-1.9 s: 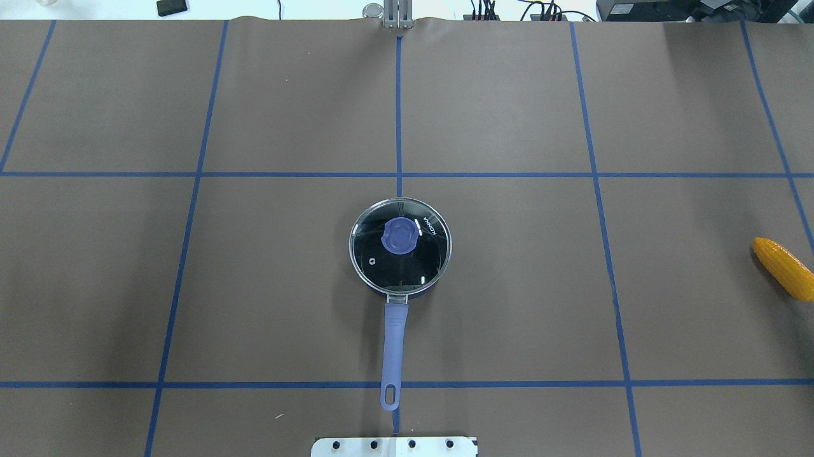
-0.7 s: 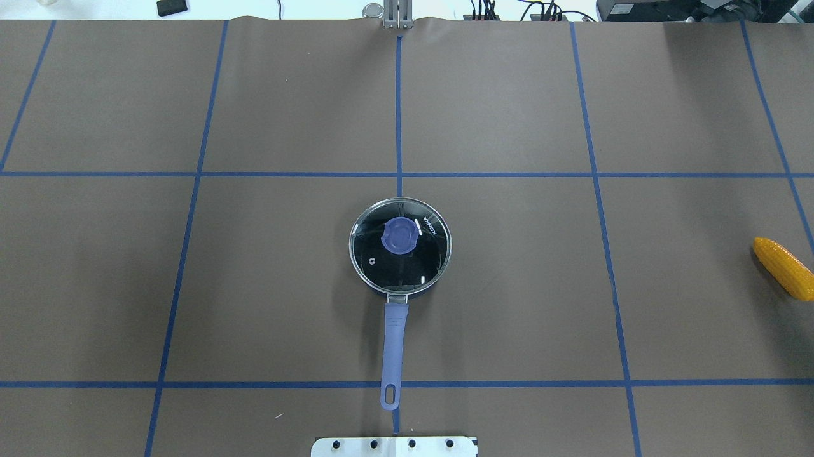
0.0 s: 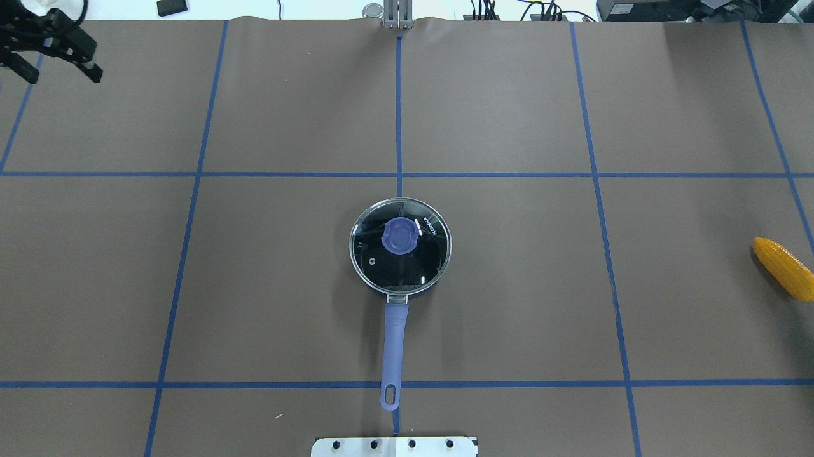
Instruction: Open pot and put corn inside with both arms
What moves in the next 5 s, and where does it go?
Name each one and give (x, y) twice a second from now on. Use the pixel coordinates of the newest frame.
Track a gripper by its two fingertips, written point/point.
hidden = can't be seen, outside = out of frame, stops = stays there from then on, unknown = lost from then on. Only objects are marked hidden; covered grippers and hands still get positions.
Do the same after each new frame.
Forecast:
robot's left gripper: (62, 82)/(120, 80) (182, 109)/(240, 110) (267, 151)/(326, 155) (321, 181)/(379, 189) (336, 201)/(392, 211) (341, 211)/(396, 223) stops
robot's right gripper: outside outside (810, 222)/outside (810, 254)/outside (800, 272)/outside (798, 279)/outside (797, 280)/outside (794, 288)/outside (792, 290)/(811, 273) (794, 291)/(808, 277) (788, 285)/(800, 272)

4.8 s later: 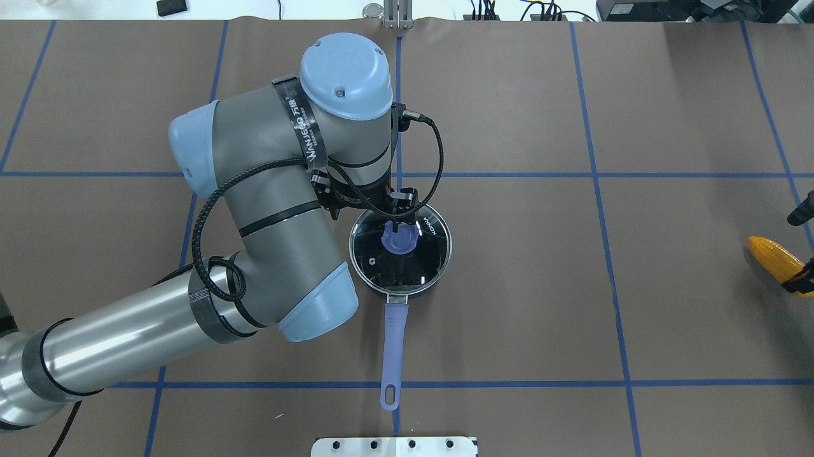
glass lid with blue knob: (399, 245) (399, 245) (399, 245) (399, 245) (399, 245) (399, 245) (400, 245) (400, 240) (389, 222) (351, 193) (283, 168)
yellow corn cob: (781, 265) (762, 251) (745, 237) (738, 230) (738, 230) (738, 230) (737, 230) (730, 225) (696, 210) (614, 193) (518, 202)
robot's left gripper: (340, 215)/(395, 227) (345, 216)/(399, 227) (363, 218)/(415, 230) (368, 228)/(420, 240) (379, 236)/(426, 247) (382, 238)/(424, 247) (384, 240)/(419, 247) (385, 237)/(418, 243) (377, 214)/(411, 220) (335, 184)/(368, 190) (263, 160)/(296, 168)
robot's right gripper: (792, 287)/(804, 275) (774, 274)/(785, 260) (749, 256)/(760, 243) (744, 252)/(755, 240) (745, 252)/(755, 240) (745, 253)/(756, 240) (745, 252)/(755, 240) (741, 249)/(751, 236) (711, 231)/(722, 218) (614, 216)/(629, 206) (517, 227)/(535, 219)

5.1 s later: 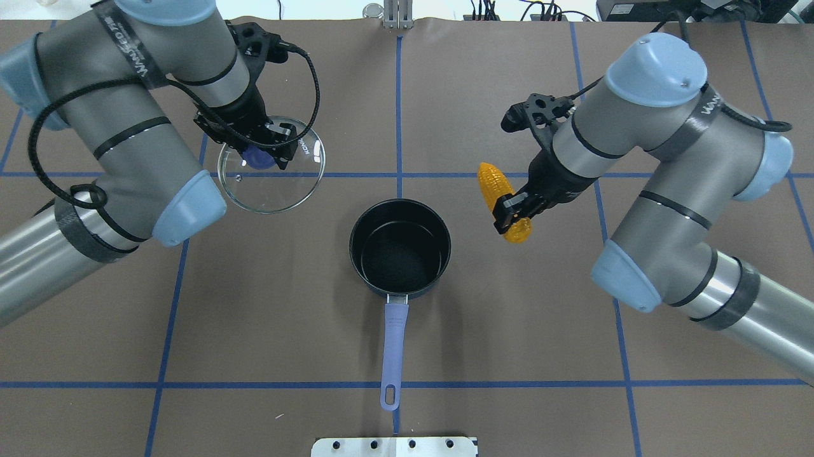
glass lid with blue knob: (271, 165) (198, 158) (147, 162) (136, 175) (124, 189) (122, 202) (128, 213) (132, 219) (134, 221) stops
yellow corn cob: (504, 203) (438, 219) (403, 230) (394, 251) (391, 260) stops
robot's left gripper: (251, 157)/(283, 165) (178, 146)/(208, 158) (126, 152)/(154, 165) (117, 165)/(143, 178) (104, 181)/(130, 194) (102, 195)/(128, 207) (110, 205)/(134, 216) (113, 210)/(137, 220) (115, 212)/(140, 224) (114, 205)/(149, 222) (85, 166)/(124, 181)
robot's right gripper: (501, 229)/(520, 221) (427, 245)/(448, 235) (400, 255)/(423, 243) (388, 257)/(430, 236) (389, 227)/(436, 205) (398, 211)/(445, 190) (404, 212)/(450, 191) (406, 213)/(453, 192) (413, 214)/(458, 194) (424, 198)/(469, 179) (483, 160)/(528, 144)

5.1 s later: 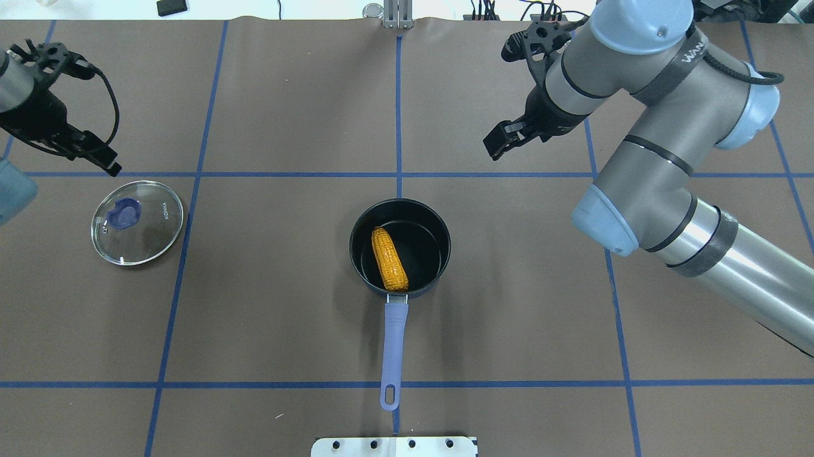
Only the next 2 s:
robot's left gripper: (77, 158)/(116, 173) (4, 129)/(47, 144) outside outside outside
robot's right gripper: (496, 155)/(540, 138) (570, 134)/(614, 114) (655, 128)/(703, 112) (767, 123)/outside outside

